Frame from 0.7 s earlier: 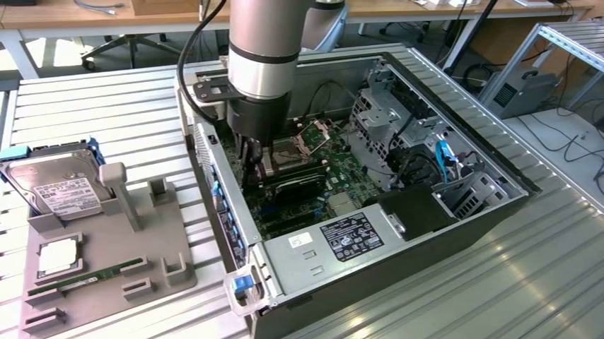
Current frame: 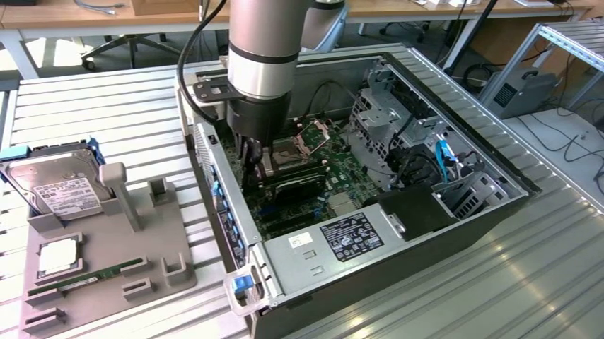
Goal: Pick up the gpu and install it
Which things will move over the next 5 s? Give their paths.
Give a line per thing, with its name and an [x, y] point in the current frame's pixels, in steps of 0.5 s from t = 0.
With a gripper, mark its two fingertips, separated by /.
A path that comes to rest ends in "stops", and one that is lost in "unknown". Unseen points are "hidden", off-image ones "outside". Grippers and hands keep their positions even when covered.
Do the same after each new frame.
gripper: [250, 189]/[250, 189] [250, 189]/[250, 189] [250, 189]/[250, 189] [250, 187]/[251, 187] [251, 184]/[252, 185] [261, 182]/[261, 182] [271, 179]/[271, 179] [281, 176]/[281, 176] [291, 173]/[291, 174] [297, 172]/[297, 172] [303, 170]/[303, 170]

